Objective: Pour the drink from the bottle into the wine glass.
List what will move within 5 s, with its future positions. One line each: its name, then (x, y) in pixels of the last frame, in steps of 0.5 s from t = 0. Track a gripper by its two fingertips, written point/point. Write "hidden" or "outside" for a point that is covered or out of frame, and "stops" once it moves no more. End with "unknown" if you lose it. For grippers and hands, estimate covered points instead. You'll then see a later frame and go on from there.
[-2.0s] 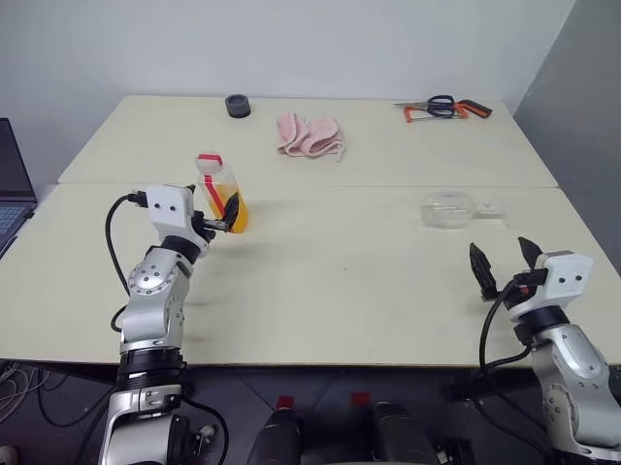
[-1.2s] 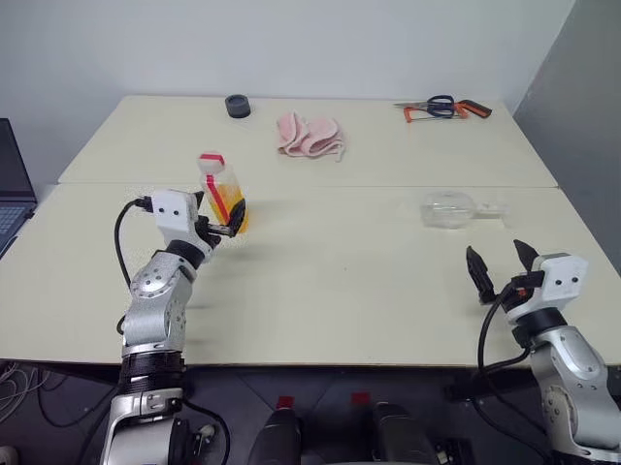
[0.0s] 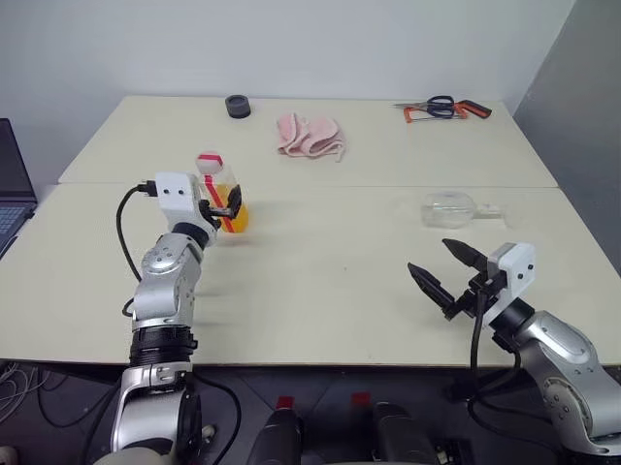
clear bottle of orange drink: (223, 196) (223, 196) (224, 197) (225, 199) (249, 201) (328, 230) (357, 242) (360, 246) stops
white bottle cap with red stripe: (210, 162) (210, 162) (211, 164) (213, 166) (241, 170) (328, 196) (361, 208) (365, 213) stops
left gripper: (191, 180)/(239, 184) (196, 173)/(244, 178) (202, 173)/(242, 176) (208, 175)/(237, 176) (235, 177)/(263, 182) (329, 201)/(347, 216) (360, 214)/(372, 238) (365, 219)/(376, 244) stops
right gripper: (408, 263)/(441, 240) (406, 264)/(441, 242) (404, 264)/(439, 240) (403, 262)/(438, 237) (403, 268)/(438, 242) (385, 250)/(420, 220) (353, 224)/(386, 195) (347, 221)/(375, 193) (347, 224)/(368, 199) (347, 227)/(361, 204) (341, 223)/(365, 196)

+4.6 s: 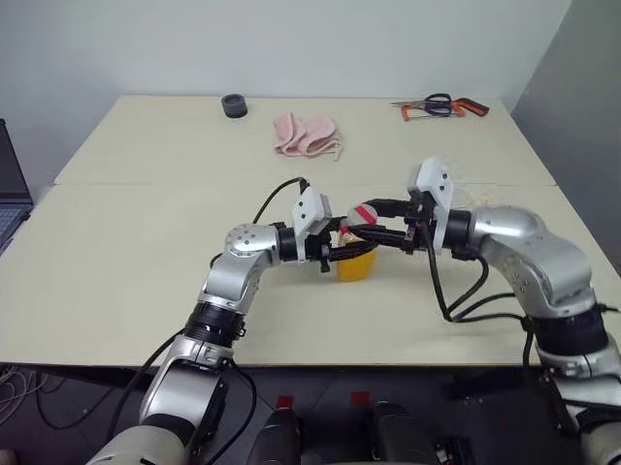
clear bottle of orange drink: (358, 248) (359, 249) (359, 249) (358, 248) (356, 248) (354, 247) (353, 238) stops
white bottle cap with red stripe: (363, 216) (363, 217) (364, 217) (363, 217) (361, 219) (358, 218) (356, 207) stops
right gripper: (347, 228)/(360, 202) (339, 222)/(366, 194) (334, 217)/(370, 189) (341, 214)/(364, 195) (340, 222)/(355, 200) (336, 231)/(350, 200) (328, 214)/(359, 189) (329, 208)/(362, 188) (337, 206)/(356, 190) (343, 220)/(350, 198) (341, 216)/(358, 191)

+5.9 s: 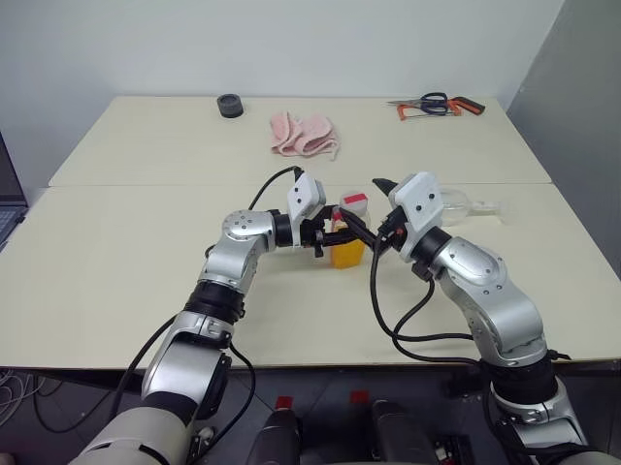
right gripper: (339, 208)/(372, 180) (343, 209)/(376, 181) (364, 211)/(398, 184) (342, 215)/(376, 185) (336, 204)/(359, 185) (332, 205)/(347, 186) (327, 199)/(354, 165) (320, 199)/(356, 167) (333, 200)/(369, 170) (337, 203)/(374, 174) (353, 202)/(390, 173)

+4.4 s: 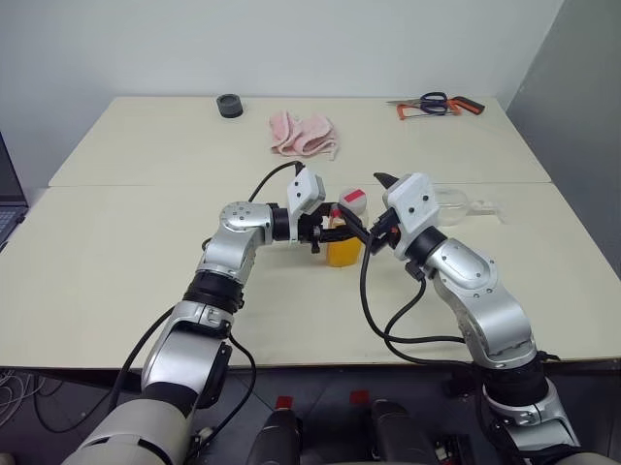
right gripper: (337, 203)/(374, 174) (346, 203)/(383, 173) (367, 201)/(405, 172) (334, 204)/(372, 170) (329, 199)/(365, 168) (335, 205)/(371, 175) (335, 213)/(370, 183) (332, 204)/(369, 173) (333, 202)/(369, 171) (340, 206)/(375, 175) (342, 206)/(377, 175)

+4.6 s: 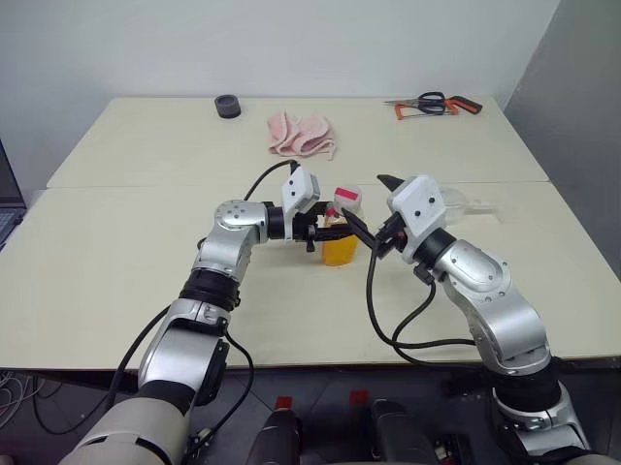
right gripper: (342, 207)/(376, 176) (342, 206)/(378, 175) (343, 205)/(379, 174) (340, 203)/(375, 173) (336, 204)/(372, 174) (336, 204)/(370, 174) (333, 201)/(369, 171) (325, 204)/(361, 174) (329, 208)/(363, 184) (331, 203)/(357, 186) (331, 200)/(353, 185)

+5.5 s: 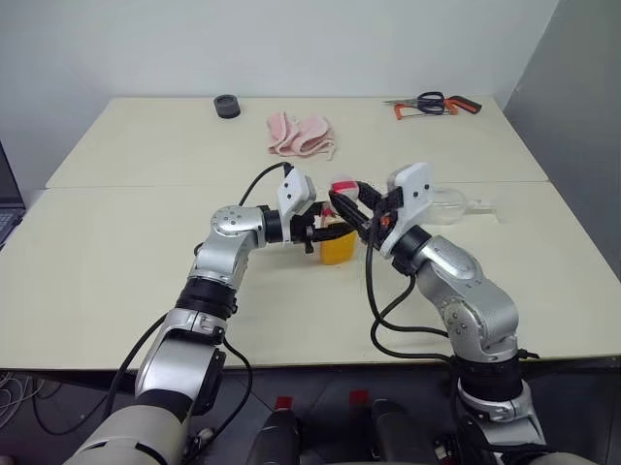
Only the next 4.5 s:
clear bottle of orange drink: (340, 228) (339, 228) (340, 227) (341, 225) (318, 211) (249, 180) (239, 178) stops
white bottle cap with red stripe: (344, 188) (359, 193) (456, 255) (476, 277) (474, 277) (474, 277) (474, 277) (474, 277) (474, 277) hidden
left gripper: (346, 202)/(358, 226) (346, 202)/(358, 226) (346, 201)/(358, 224) (347, 200)/(359, 222) (318, 187)/(335, 204) (236, 158)/(262, 163) (224, 162)/(255, 166) (209, 174)/(253, 184) (202, 203)/(241, 215) (276, 219)/(300, 247)
right gripper: (328, 191)/(351, 181) (343, 196)/(366, 185) (439, 255)/(464, 248) (460, 277)/(487, 274) (424, 270)/(462, 257) (305, 234)/(335, 204) (293, 236)/(322, 206) (307, 247)/(336, 217) (337, 262)/(367, 232) (426, 257)/(454, 223)

